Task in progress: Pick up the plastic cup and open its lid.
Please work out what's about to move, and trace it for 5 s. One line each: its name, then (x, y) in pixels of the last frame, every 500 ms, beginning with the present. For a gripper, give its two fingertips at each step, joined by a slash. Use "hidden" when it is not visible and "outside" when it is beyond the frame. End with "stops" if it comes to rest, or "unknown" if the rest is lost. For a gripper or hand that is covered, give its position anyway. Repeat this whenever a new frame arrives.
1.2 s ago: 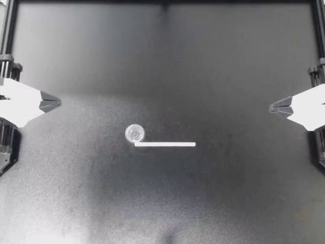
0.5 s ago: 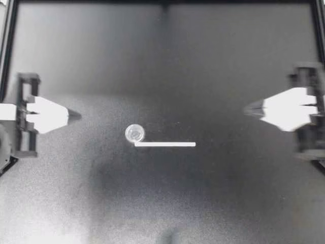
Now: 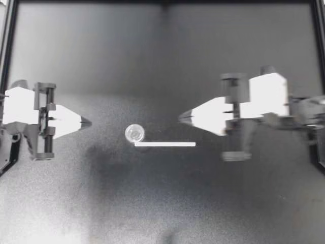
clear plastic cup with lid: (135, 134) (135, 134) (135, 134) (135, 134) (134, 133) (133, 133) (134, 133) (136, 133) (137, 134) (136, 135) (143, 128)
robot's left gripper: (91, 127)/(91, 127) (103, 117)/(104, 142) (124, 125)/(123, 149) (129, 127)/(129, 151) (134, 128)/(134, 151) (135, 128)/(135, 151) (135, 128)/(135, 151) (135, 128)/(135, 151) (139, 129)/(139, 152) (140, 133)/(140, 149) (146, 131)/(146, 141)
robot's right gripper: (183, 117)/(183, 117) (161, 117)/(161, 117) (150, 123)/(150, 123) (144, 127)/(144, 127) (144, 130)/(144, 130) (150, 133)/(150, 133) (137, 127)/(137, 127) (144, 131)/(144, 131) (148, 134)/(148, 134) (146, 135)/(146, 135) (158, 124)/(158, 124)

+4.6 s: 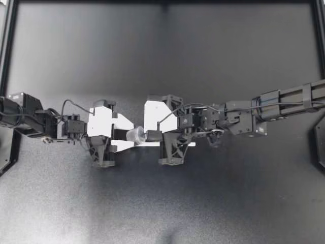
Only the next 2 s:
clear plastic cup with lid: (136, 135) (145, 127) (153, 118) (155, 115) (155, 116)
robot's left gripper: (140, 135)/(140, 147) (149, 128)/(149, 139) (158, 119)/(157, 131) (160, 117)/(159, 129) (161, 118)/(160, 130)
robot's right gripper: (146, 135)/(146, 135) (167, 123)/(167, 123) (183, 136)/(181, 112) (177, 118)/(178, 102) (172, 115)/(174, 99)

